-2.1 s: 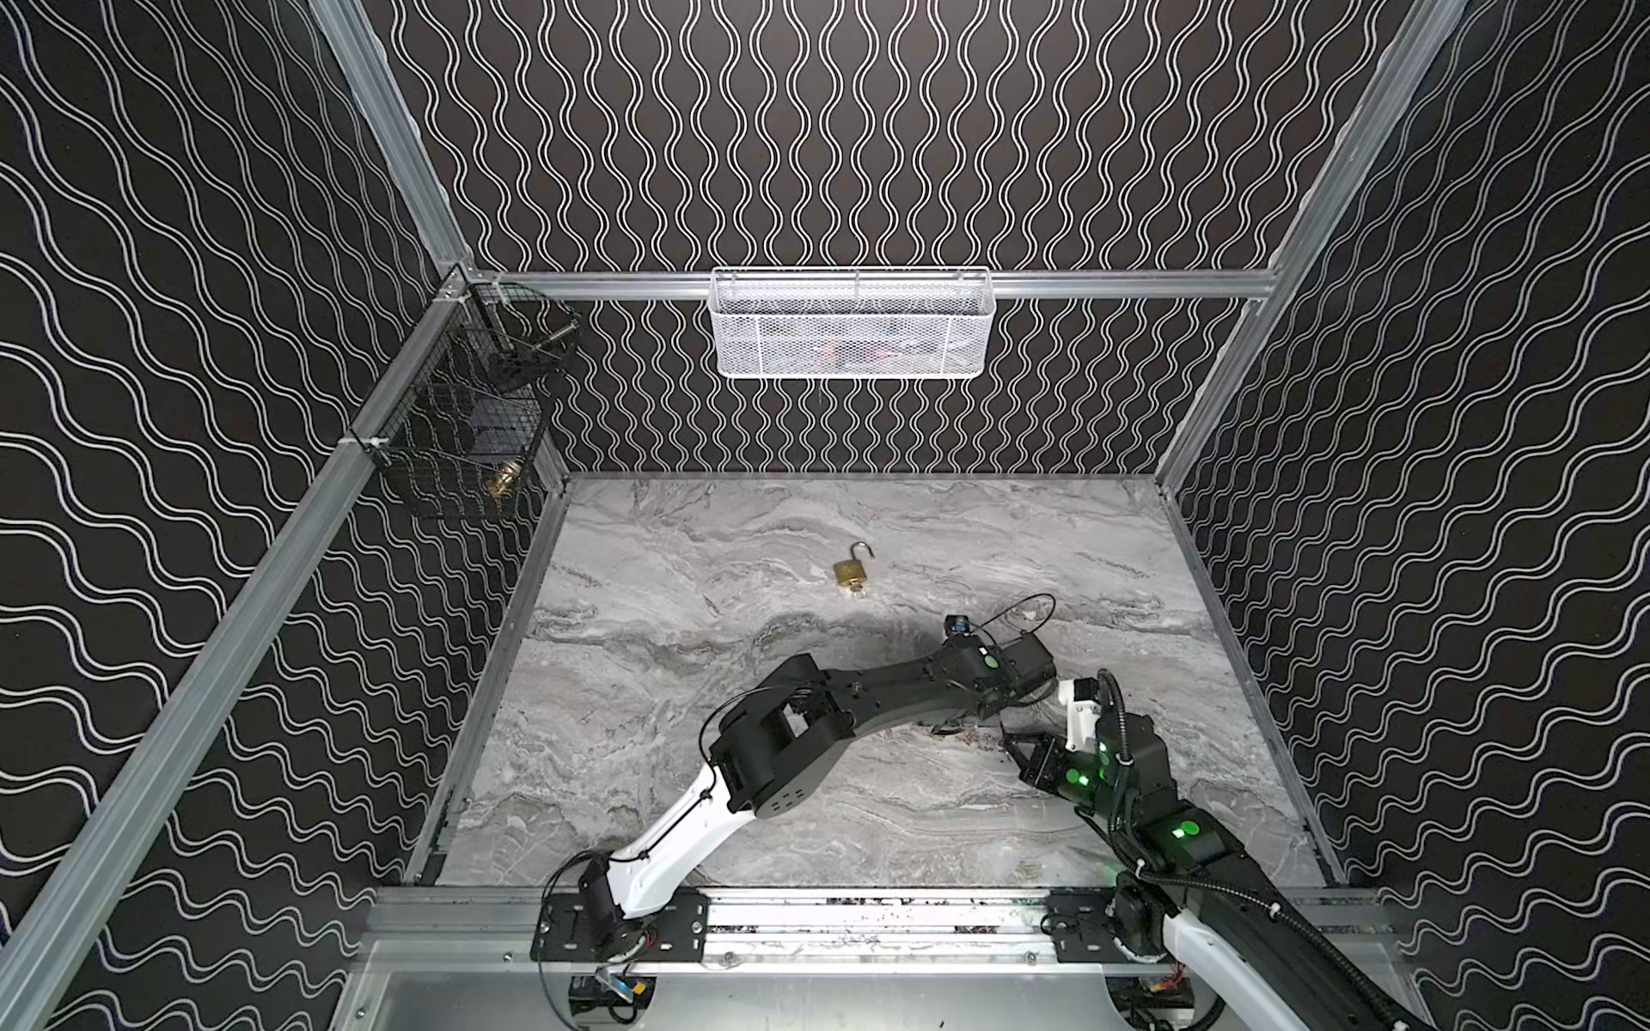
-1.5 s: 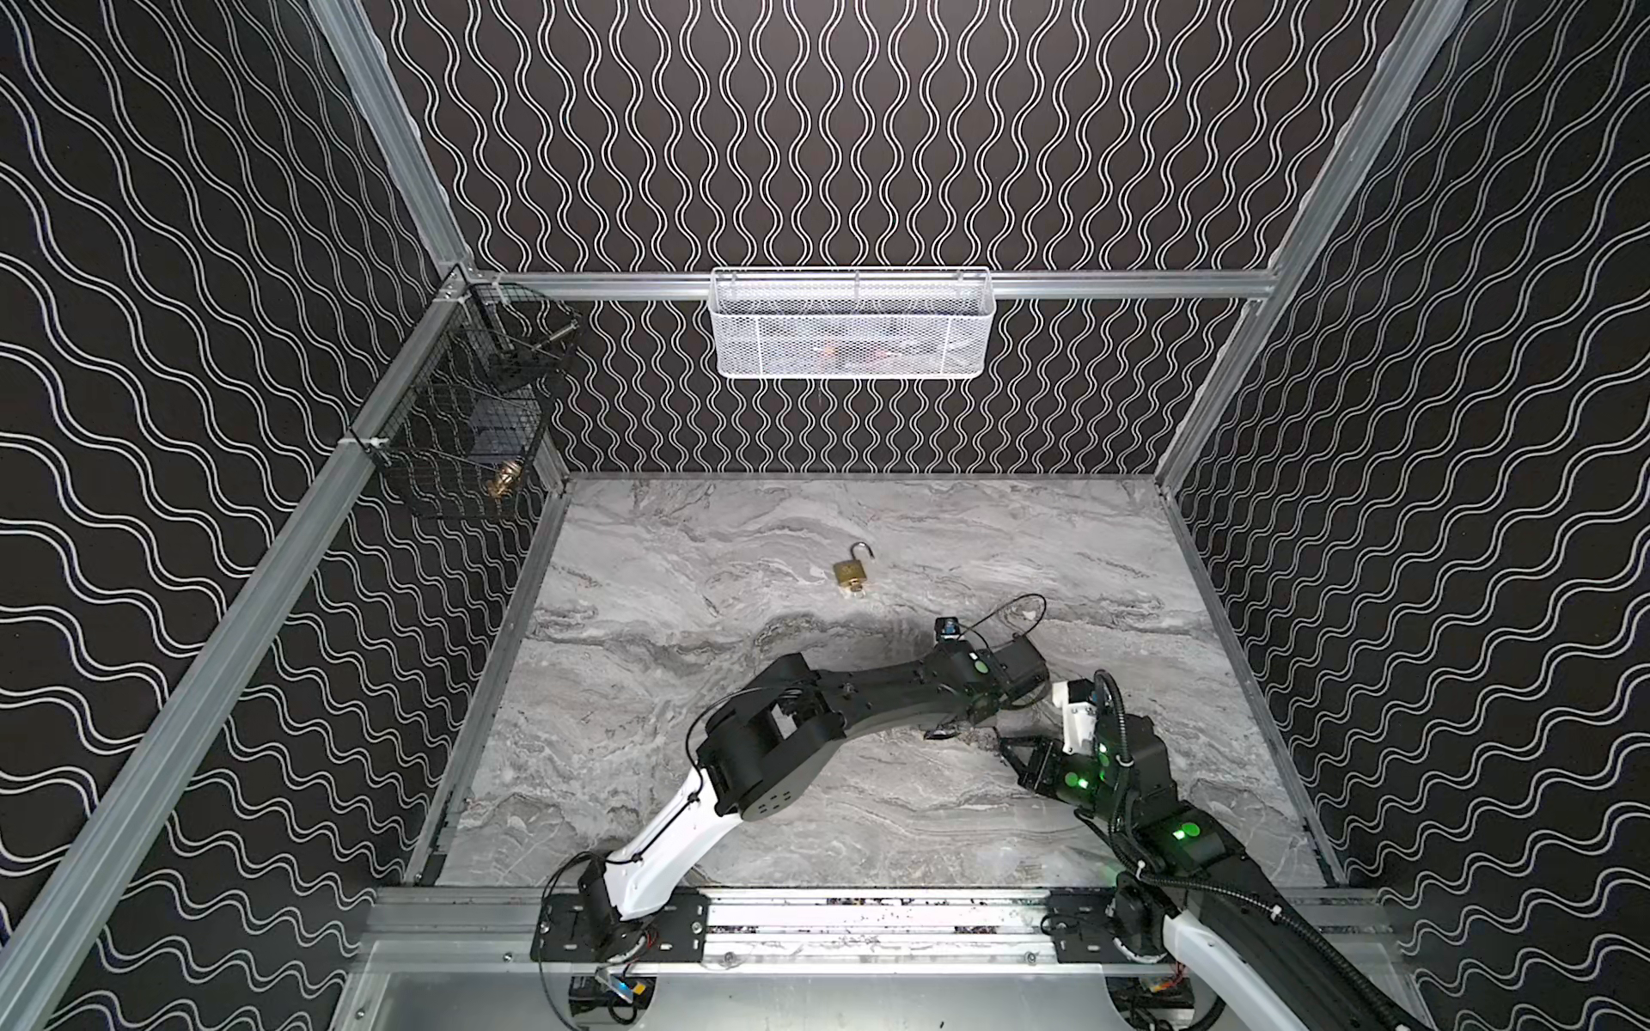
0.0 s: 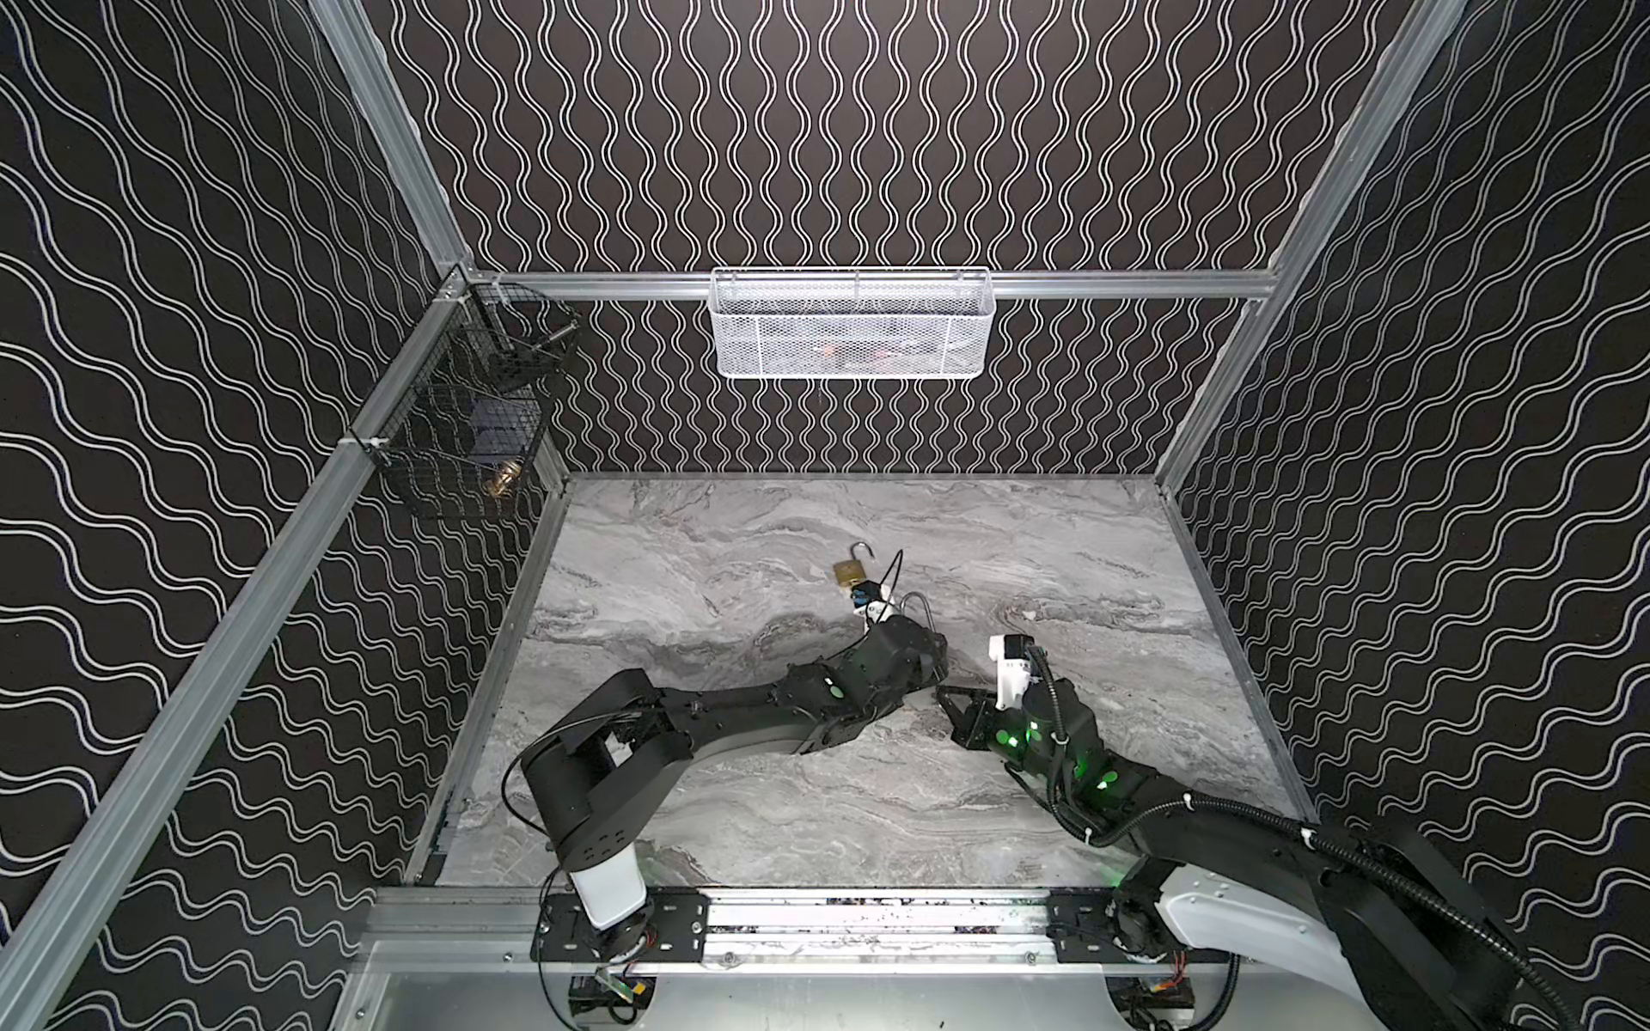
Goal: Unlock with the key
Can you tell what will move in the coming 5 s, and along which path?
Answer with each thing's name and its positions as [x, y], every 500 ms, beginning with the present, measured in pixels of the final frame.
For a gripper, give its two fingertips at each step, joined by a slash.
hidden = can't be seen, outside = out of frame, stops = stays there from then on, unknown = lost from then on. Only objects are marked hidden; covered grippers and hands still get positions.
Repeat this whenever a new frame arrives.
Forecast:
brass padlock with long shackle: [920, 634] [920, 631] [916, 636] [912, 641] [919, 645] [940, 646] [956, 645] stops
small silver key: [936, 686] [933, 680] hidden hidden hidden hidden [1021, 652] [1008, 642] [988, 631] stops
left gripper: [925, 655]/[941, 668] [925, 652]/[941, 665] [923, 656]/[939, 669] [920, 660]/[937, 673] [918, 667]/[936, 681] [920, 678]/[938, 695] [922, 644]/[932, 667] [928, 626]/[937, 652] [932, 630]/[948, 658] [940, 624]/[948, 655] [947, 628]/[949, 658]
right gripper: [938, 688]/[938, 696] [936, 680]/[936, 691] [934, 686]/[934, 697] [932, 692]/[932, 703] [934, 694]/[934, 705] [941, 690]/[941, 700] [990, 670]/[987, 678] [1009, 645]/[1005, 652] [991, 631]/[988, 639] [983, 637]/[981, 645] [979, 638]/[977, 646]

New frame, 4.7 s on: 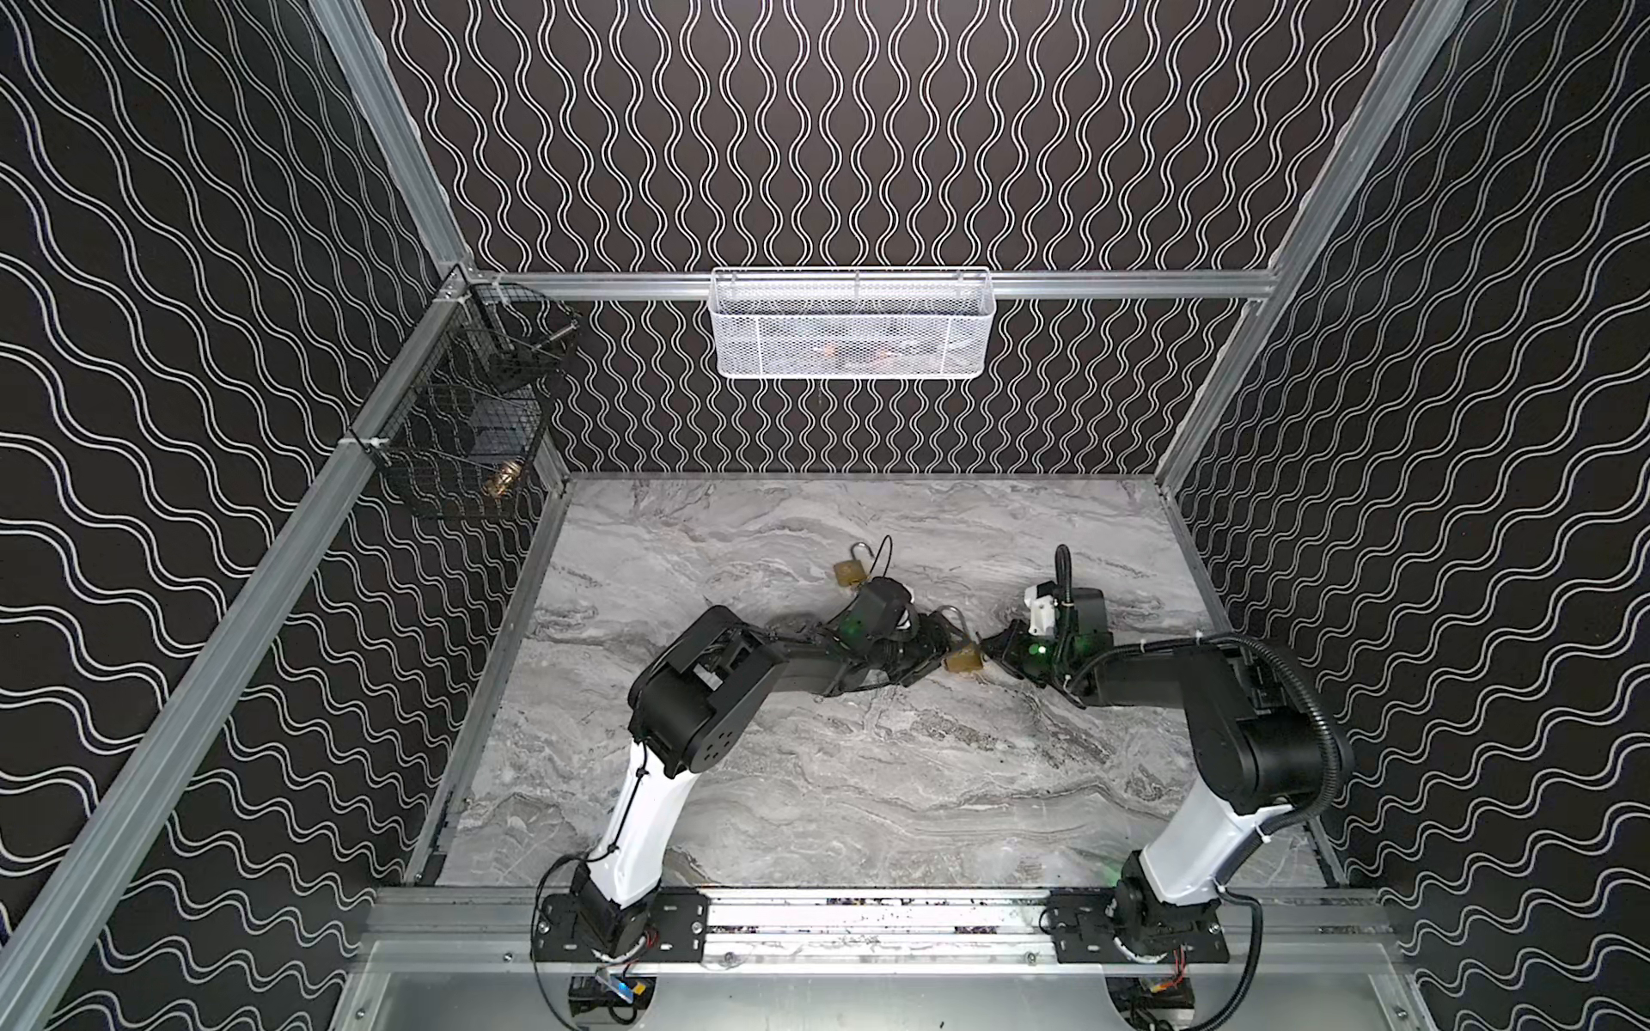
brass padlock with long shackle: [959, 644] [956, 644] [947, 636] [929, 617] [911, 597] [907, 580] [912, 575] [913, 573] [912, 571] [907, 566] [903, 561]
small silver key: [980, 637] [975, 635] [973, 637] [975, 644] [977, 651] [944, 644] [928, 631] [924, 626] stops
left gripper: [946, 624]/[949, 657] [948, 630]/[949, 659] [942, 629]/[943, 653] [927, 617]/[928, 636] [911, 606]/[913, 619] [907, 591]/[912, 604] [912, 586]/[917, 598] [914, 584]/[919, 597] [914, 581]/[920, 594] [910, 576]/[915, 588] [906, 571]/[911, 582]
right gripper: [982, 639]/[980, 647] [977, 638]/[975, 645] [975, 639]/[972, 647] [977, 646]/[973, 654] [979, 653]/[974, 661] [949, 648]/[946, 656] [933, 635]/[930, 642] stops

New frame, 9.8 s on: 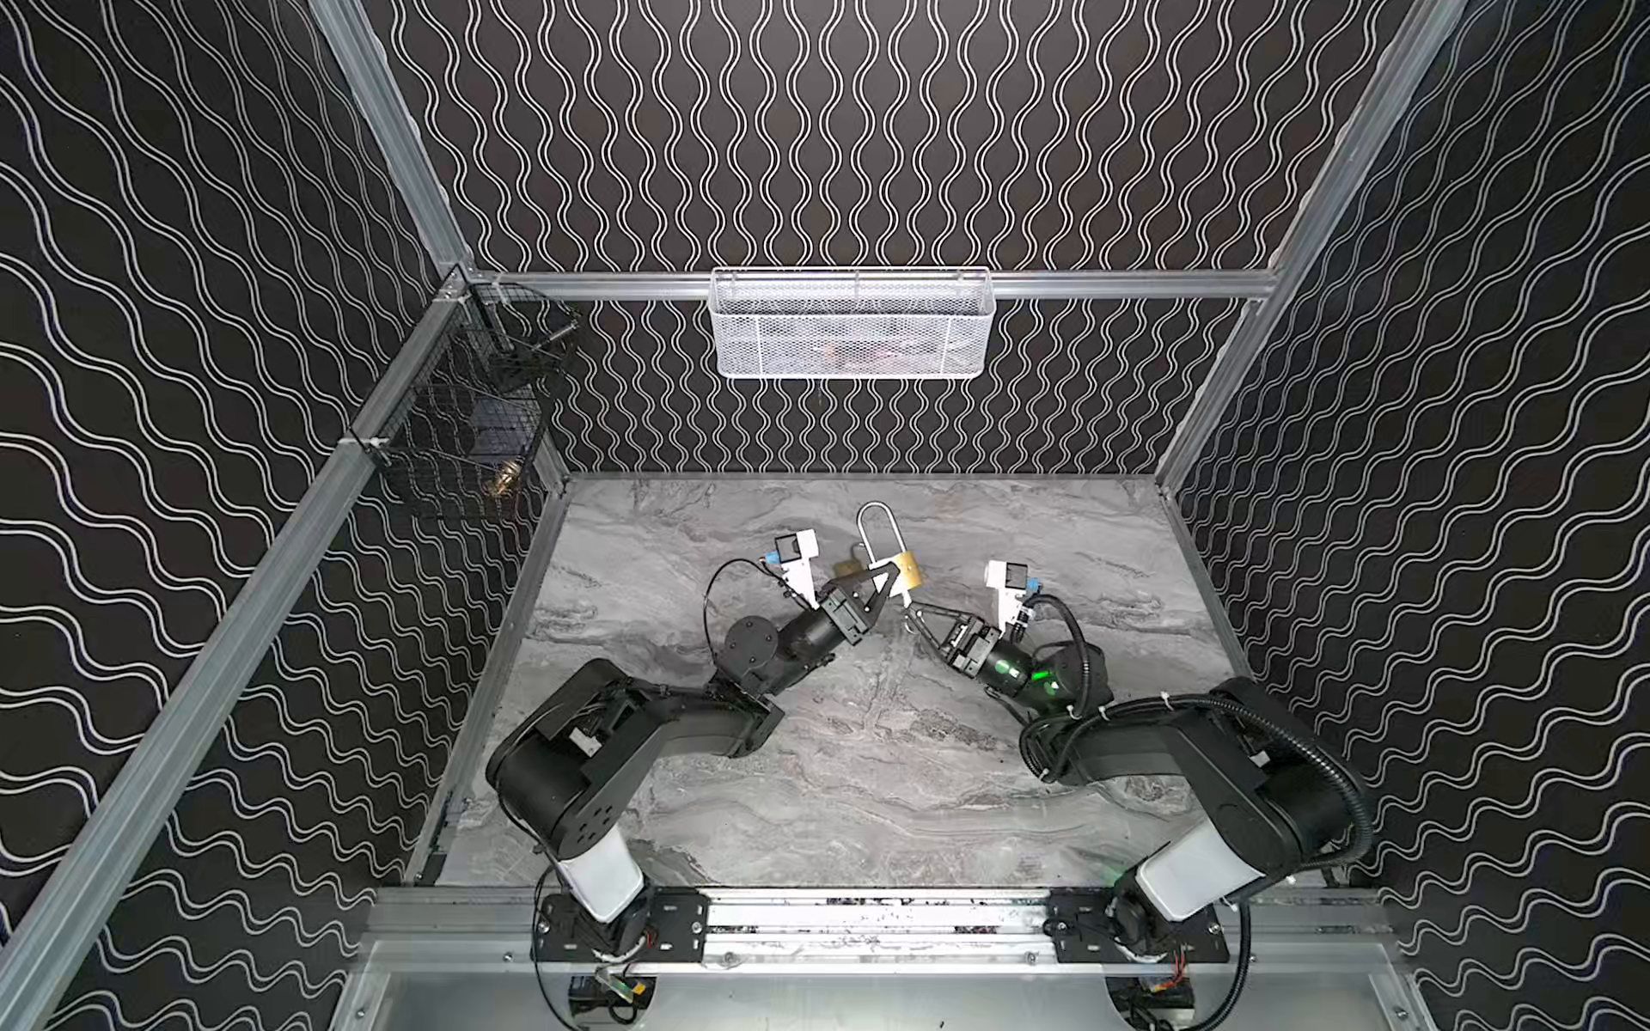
brass padlock with long shackle: [890, 552] [900, 559] [898, 564] [885, 589] [876, 602] stops
small silver key: [907, 598] [915, 598] [920, 602] [902, 626] [891, 640] [887, 644] hidden hidden hidden [892, 642] hidden
left gripper: [892, 564]/[897, 575] [902, 570]/[907, 580] [900, 576]/[905, 586] [887, 596]/[890, 608] [878, 609]/[881, 624] stops
right gripper: [913, 603]/[910, 611] [915, 598]/[913, 606] [922, 600]/[919, 608] [935, 603]/[924, 614] [920, 634]/[915, 647] [895, 646]/[892, 657] [886, 643]/[883, 653] [883, 640]/[881, 650] [892, 641]/[889, 651] [900, 636]/[895, 647] [886, 635]/[883, 645]

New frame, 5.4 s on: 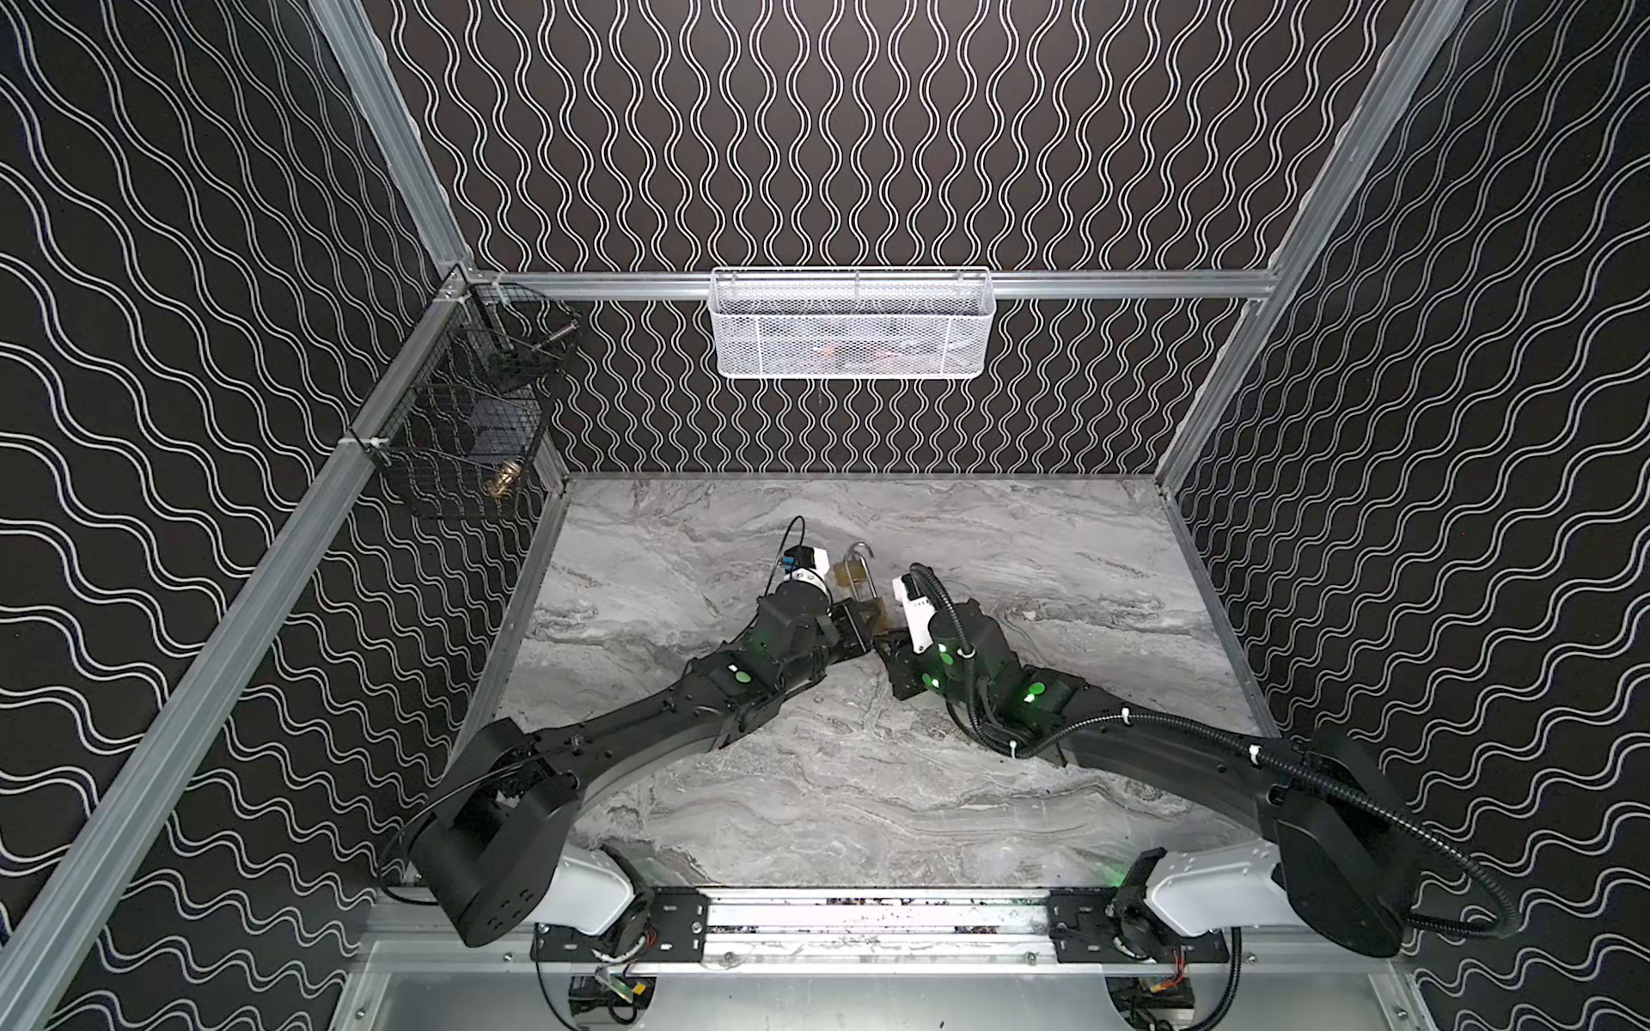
brass padlock with long shackle: [864, 603] [862, 603] [871, 603] [871, 611] [885, 638] [882, 647] [856, 636] [875, 635] [895, 634] [863, 622] [798, 604]
small silver key: hidden hidden hidden [876, 660] [884, 681] hidden hidden hidden [887, 678] [853, 663] [795, 641]
left gripper: [866, 613]/[869, 629] [865, 613]/[867, 629] [874, 613]/[876, 629] [874, 624]/[875, 639] [887, 649]/[885, 663] [883, 661]/[876, 676] [858, 651]/[851, 667] [874, 646]/[870, 660] [890, 641]/[889, 654] [859, 626]/[858, 640] [798, 607]/[796, 622]
right gripper: [876, 634]/[874, 644] [872, 637]/[870, 647] [879, 637]/[876, 647] [920, 626]/[925, 649] [904, 590]/[904, 606] [895, 560]/[894, 575] [916, 575]/[918, 593] [920, 578]/[920, 595] [924, 582]/[922, 597] [938, 598]/[940, 624] [972, 632]/[982, 677]

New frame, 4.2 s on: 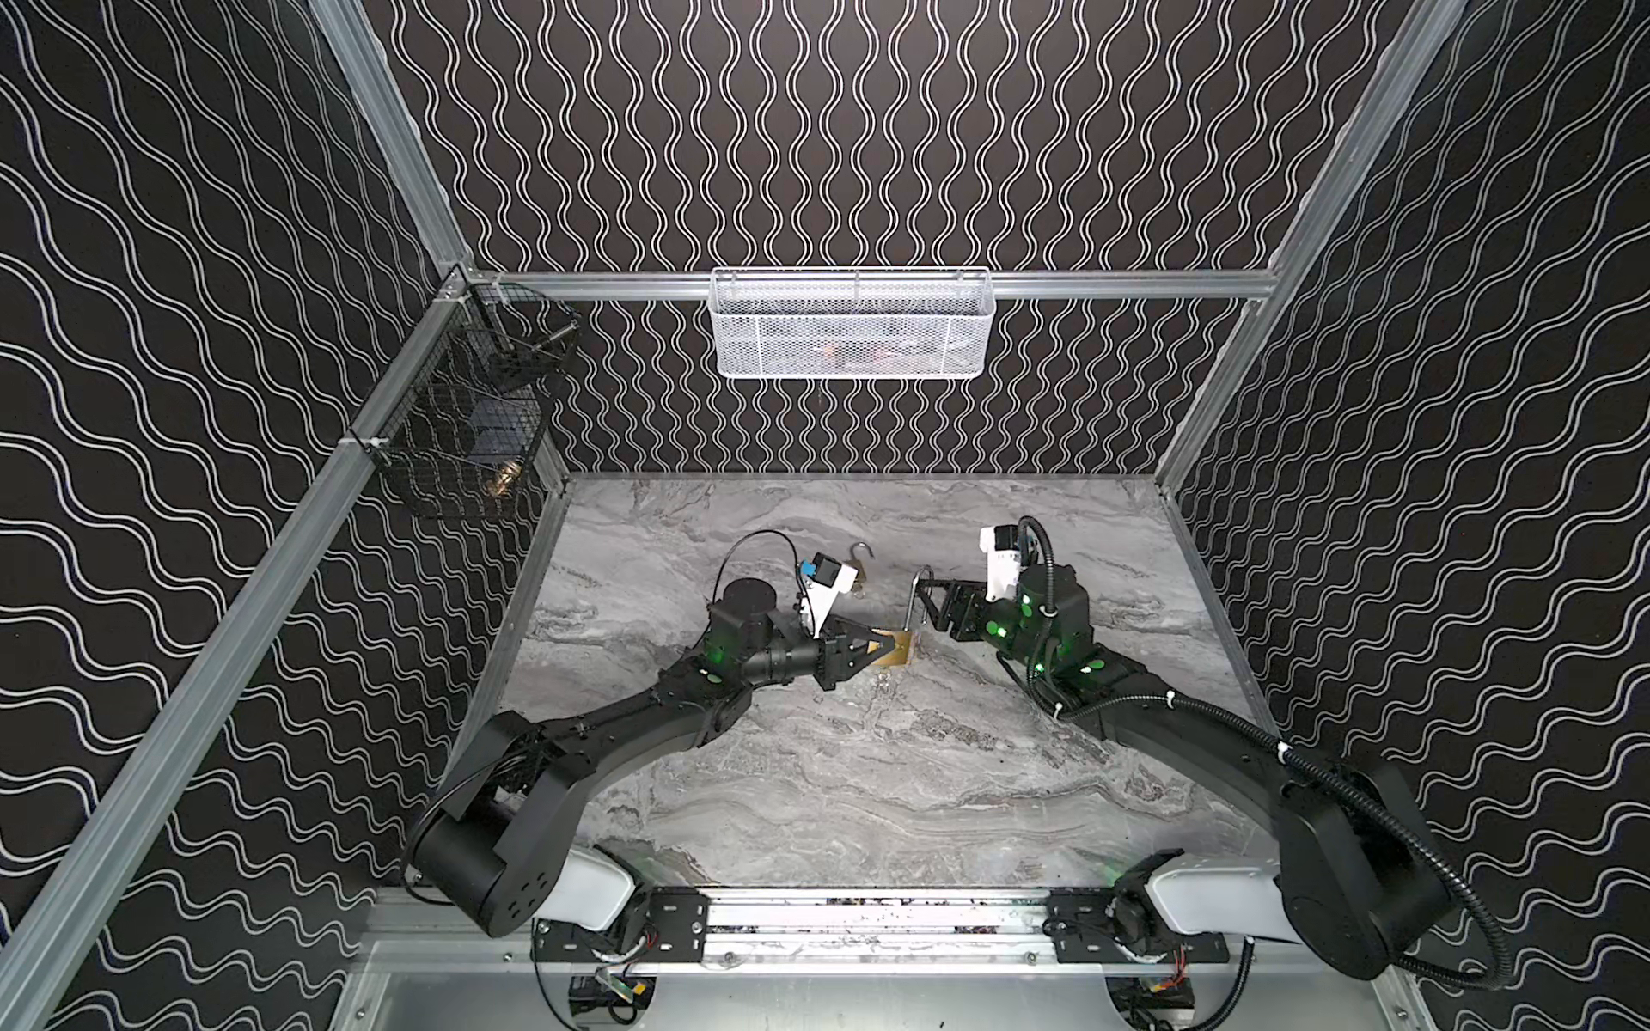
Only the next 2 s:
brass padlock with long shackle: [897, 631] [833, 614] [785, 603] [772, 603] [771, 603]
small silver key: [884, 675] [826, 653] [782, 637] [768, 634] [766, 634]
left gripper: [892, 637]/[892, 650] [831, 617]/[829, 632] [791, 599]/[786, 619] [762, 596]/[759, 627] [714, 624]/[716, 661]
right gripper: [920, 580]/[918, 595] [954, 614]/[960, 649] [978, 636]/[988, 684] [1039, 646]/[1034, 692] [1076, 638]/[1060, 685]

